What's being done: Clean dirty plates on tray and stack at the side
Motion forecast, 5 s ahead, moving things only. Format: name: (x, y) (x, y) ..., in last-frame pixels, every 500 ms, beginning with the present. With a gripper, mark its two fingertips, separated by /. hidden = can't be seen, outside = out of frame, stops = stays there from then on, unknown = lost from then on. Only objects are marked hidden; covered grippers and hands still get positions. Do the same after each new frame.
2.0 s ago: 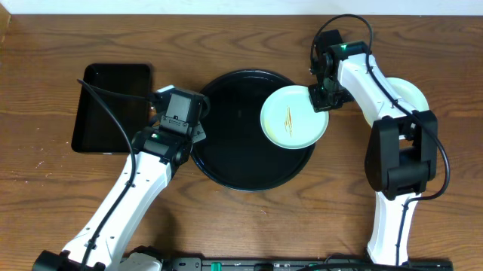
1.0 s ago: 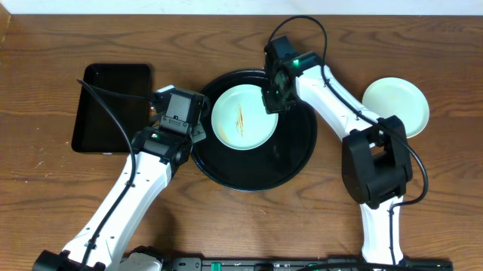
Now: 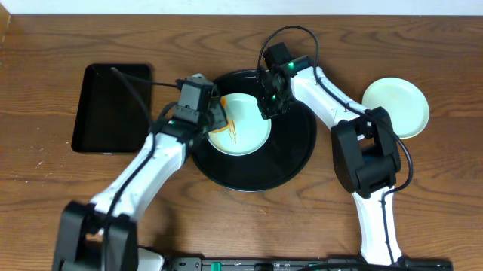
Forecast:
orange sponge: (217, 116) (237, 115) (245, 120) hidden hidden hidden hidden hidden hidden (228, 108) (236, 120)
robot's left gripper: (214, 111)/(215, 111) (237, 112)/(238, 112) (240, 117)/(242, 117) (239, 117)/(241, 116) (231, 125)/(232, 125) (223, 113)/(224, 113) (242, 109)/(243, 109) (230, 110)/(231, 110) (212, 110)/(213, 110) (218, 100)/(220, 99) (233, 117)/(234, 116)

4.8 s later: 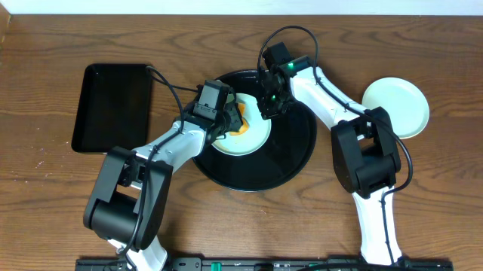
pale green plate with sauce stain: (239, 124) (235, 126) (232, 126) (232, 126) (232, 126) (232, 126) (241, 110) (265, 86) (269, 80) (260, 100) (246, 115)
orange sponge: (236, 120) hidden hidden (221, 126) (221, 129) hidden hidden (201, 132) (202, 134) (204, 135) (213, 133)
robot's left gripper: (233, 116)/(234, 116) (204, 126)/(205, 126) (189, 106)/(190, 105) (220, 128)/(222, 127) (219, 132)/(220, 131) (191, 117)/(192, 117) (175, 119)/(177, 119) (186, 127)/(187, 126) (195, 129)/(196, 128) (195, 129)/(197, 129) (210, 120)/(212, 119)
robot's right gripper: (265, 115)/(265, 115) (263, 117)/(263, 117) (260, 118)/(260, 118) (260, 118)/(260, 118) (260, 118)/(260, 118) (260, 118)/(260, 118) (268, 107)/(268, 107) (297, 63)/(297, 63) (293, 52)/(293, 52) (287, 80)/(287, 80) (264, 110)/(264, 110)

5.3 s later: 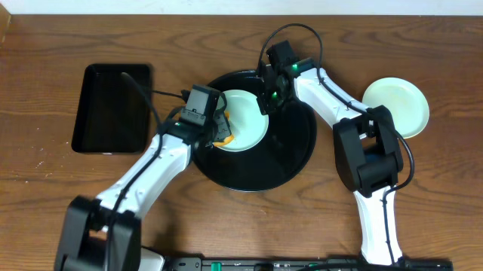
pale green plate with sauce stain: (237, 120) (237, 120) (237, 120) (237, 120) (245, 106) (257, 84) (285, 78) (318, 101) (333, 110) (337, 112) (337, 112)
orange sponge: (220, 130) (238, 128) (241, 130) hidden hidden hidden hidden hidden hidden hidden hidden
robot's left gripper: (217, 125)/(218, 125) (238, 122)/(240, 122) (237, 128)/(238, 128) (221, 131)/(222, 131) (197, 111)/(198, 111) (208, 120)/(209, 120) (211, 123)/(213, 123) stops
robot's right gripper: (261, 109)/(261, 109) (261, 109)/(261, 109) (261, 109)/(261, 109) (261, 109)/(261, 109) (261, 109)/(261, 109) (282, 77)/(282, 77) (316, 41)/(316, 41) (323, 36)/(323, 36) (310, 65)/(316, 62) (328, 78)/(353, 74) (330, 89)/(350, 77)

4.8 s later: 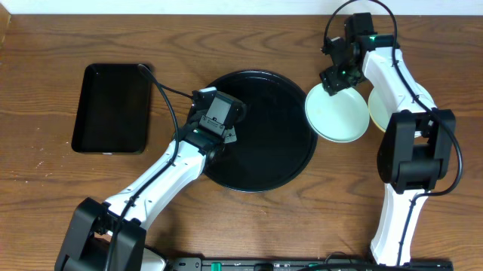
pale green plate with sauce stain: (337, 112) (337, 112) (337, 112) (332, 110) (305, 110) (268, 121) (241, 126) (237, 125) stops
orange sponge: hidden hidden hidden hidden hidden hidden hidden (246, 129) (241, 130) (233, 129) hidden
robot's left gripper: (212, 124)/(214, 123) (212, 124)/(214, 123) (212, 124)/(214, 123) (212, 124)/(214, 123) (212, 124)/(214, 123) (213, 117)/(214, 116) (225, 122)/(226, 121) (244, 126)/(245, 125) (239, 127)/(240, 127) (209, 119)/(211, 119) (211, 97)/(212, 97)
robot's right gripper: (326, 87)/(347, 78) (337, 94)/(352, 81) (340, 94)/(351, 85) (344, 92)/(347, 90) (330, 93)/(330, 93) (280, 98)/(280, 98) (261, 103)/(261, 103) (262, 108)/(262, 108) stops

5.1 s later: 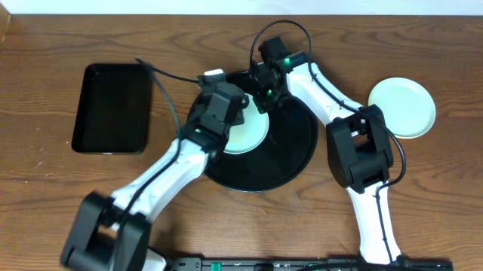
pale green plate with sauce stain: (236, 123) (236, 123) (236, 123) (236, 122) (253, 99) (278, 64) (279, 57) (283, 56) (286, 63) (293, 77) (295, 82)
orange sponge: hidden (244, 117) hidden hidden hidden hidden hidden (221, 139) stops
robot's left gripper: (226, 100)/(227, 99) (243, 115)/(244, 115) (219, 122)/(221, 122) (201, 97)/(203, 97) (196, 123)/(198, 122) (197, 123)/(199, 122) (212, 131)/(214, 131) stops
robot's right gripper: (260, 107)/(260, 107) (260, 107)/(260, 107) (260, 107)/(260, 107) (260, 108)/(260, 108) (284, 64)/(284, 64) (307, 36)/(307, 36) (302, 34)/(302, 34) (305, 32)/(305, 32) (307, 37)/(307, 37) (311, 49)/(311, 49) (316, 59)/(316, 59)

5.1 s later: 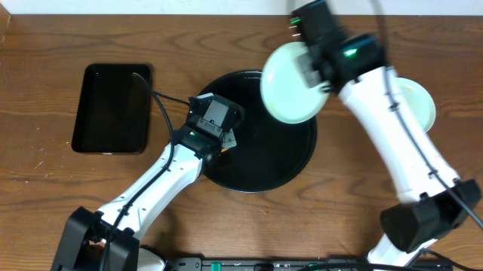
pale green plate with sauce stain: (295, 83) (401, 80) (420, 106) (402, 105) (402, 105) (402, 105) (402, 105) hidden hidden hidden (402, 105)
robot's left gripper: (214, 132)/(215, 132) (214, 132)/(215, 131) (214, 131)/(216, 130) (215, 129)/(217, 129) (201, 122)/(203, 122) (106, 101)/(107, 100) (102, 116)/(116, 103) (111, 121)/(131, 102) (121, 138)/(143, 118) stops
robot's right gripper: (327, 60)/(327, 60) (446, 85)/(446, 85) (463, 128)/(463, 128) (430, 115)/(447, 132) (391, 91)/(412, 103) (293, 90)/(323, 88) (249, 108)/(279, 97) (280, 106)/(314, 98) (324, 151)/(366, 138) (330, 160)/(373, 148) (331, 152)/(374, 138)

